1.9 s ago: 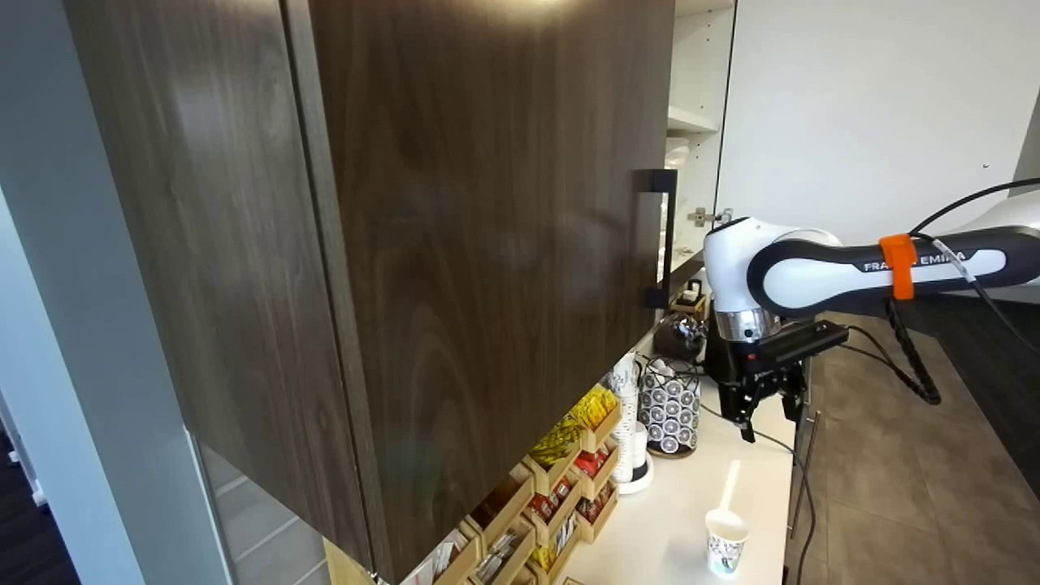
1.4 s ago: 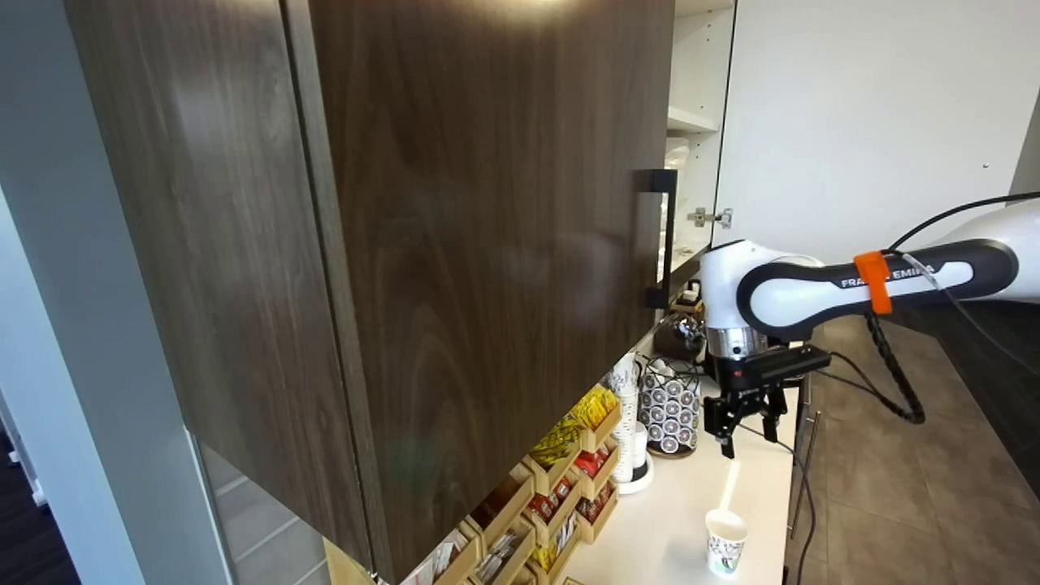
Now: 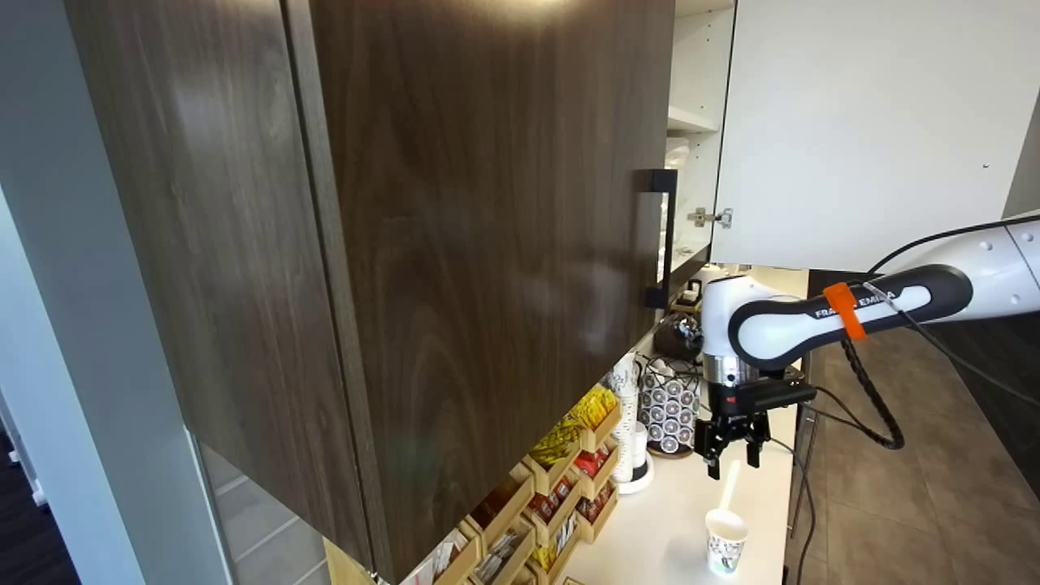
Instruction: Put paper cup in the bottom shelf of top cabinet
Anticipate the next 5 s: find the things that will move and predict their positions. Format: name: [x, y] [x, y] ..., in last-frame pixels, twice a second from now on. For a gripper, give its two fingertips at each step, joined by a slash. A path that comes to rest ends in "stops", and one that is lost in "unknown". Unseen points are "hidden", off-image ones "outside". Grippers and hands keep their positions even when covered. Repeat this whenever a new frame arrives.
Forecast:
patterned white paper cup: [725, 543] [725, 543] [725, 543] [725, 543] [725, 543] [725, 543] [725, 542] [726, 542] [730, 530] [740, 503] [750, 476]
gripper: [753, 465]/[717, 477] [770, 472]/[744, 490] [766, 471]/[740, 489] [771, 474]/[746, 491] [766, 486]/[740, 500] [762, 506]/[735, 517] [762, 514]/[735, 524] [753, 517]/[733, 524] [738, 524]/[733, 526] [736, 493]/[735, 494] [761, 463]/[760, 463]

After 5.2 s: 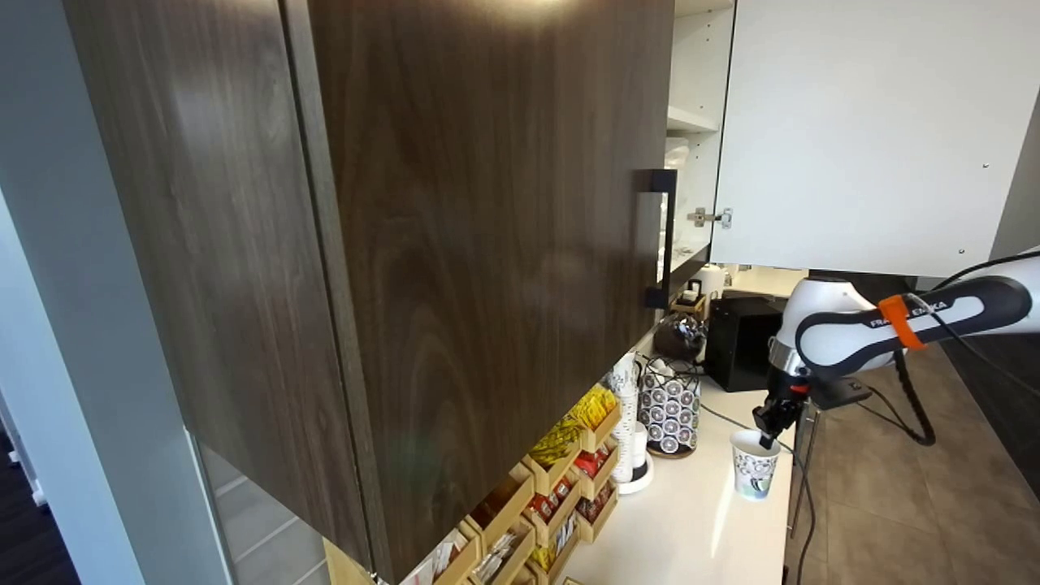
patterned white paper cup: [754, 465] [754, 445] [754, 380] [753, 342] [748, 313] [739, 275] [730, 237] [708, 221] [699, 228] stops
gripper: [768, 446]/[767, 446] [767, 430]/[766, 430] [769, 362]/[768, 362] [768, 318]/[767, 318] [766, 293]/[765, 294] [773, 247]/[772, 247] [748, 226]/[747, 226] [726, 210]/[725, 210] [715, 219]/[714, 219] [708, 220]/[707, 220] [707, 221]/[706, 221]

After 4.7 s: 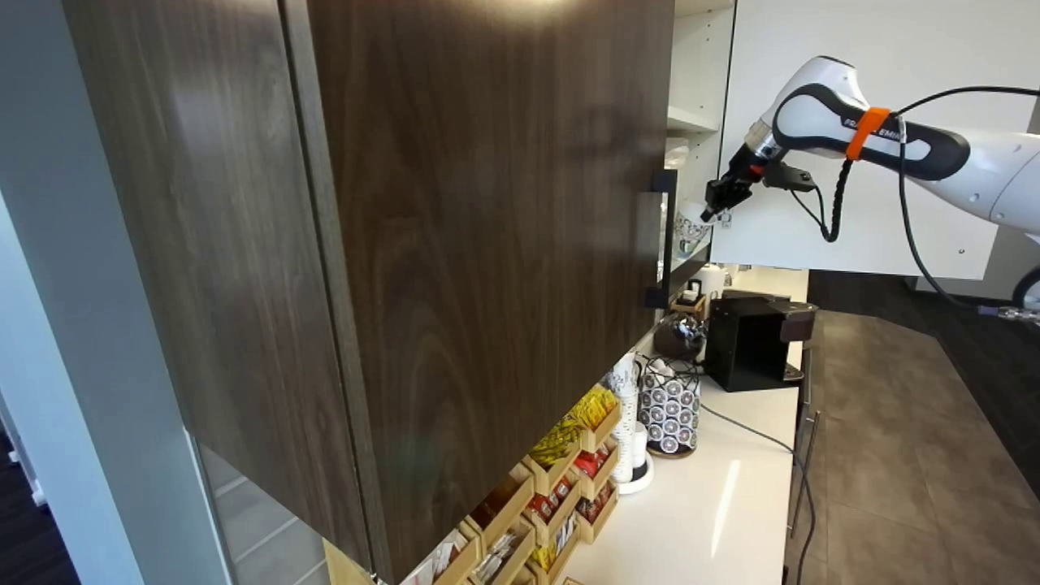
gripper: [707, 221]/[706, 221] [707, 221]/[705, 221] [708, 222]/[695, 222] [710, 216]/[686, 214] [698, 226]/[676, 225] [688, 218]/[678, 218] [682, 211]/[680, 211] [681, 200]/[680, 200] [679, 197]/[677, 197] [678, 204]/[677, 204] [676, 208]/[674, 208]

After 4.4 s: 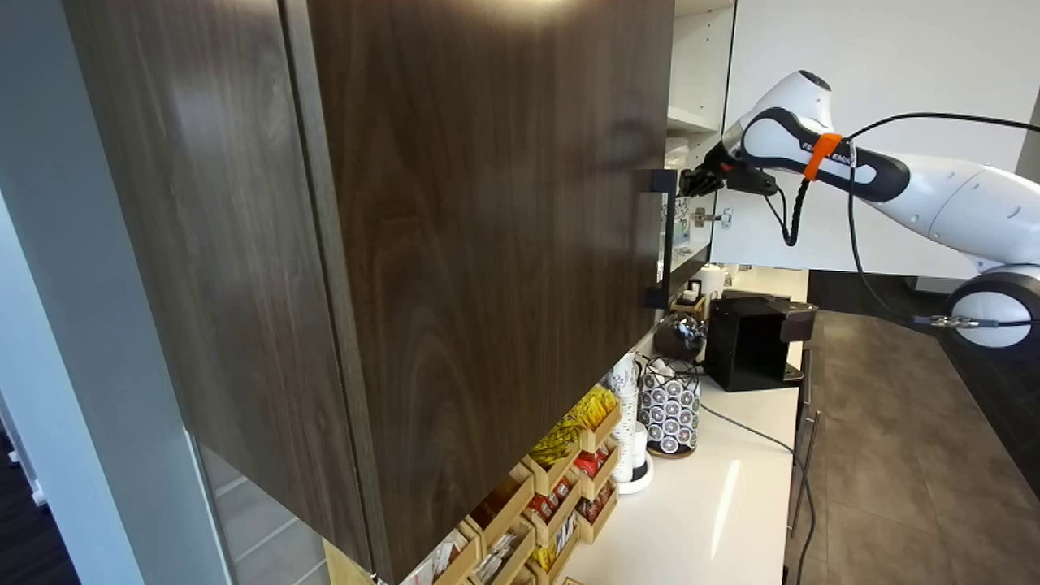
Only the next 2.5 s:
gripper: [679, 203]/[677, 203] [675, 207]/[674, 206] [684, 211]/[674, 210] [701, 208]/[677, 205] [721, 189]/[697, 190] [749, 194]/[729, 200]

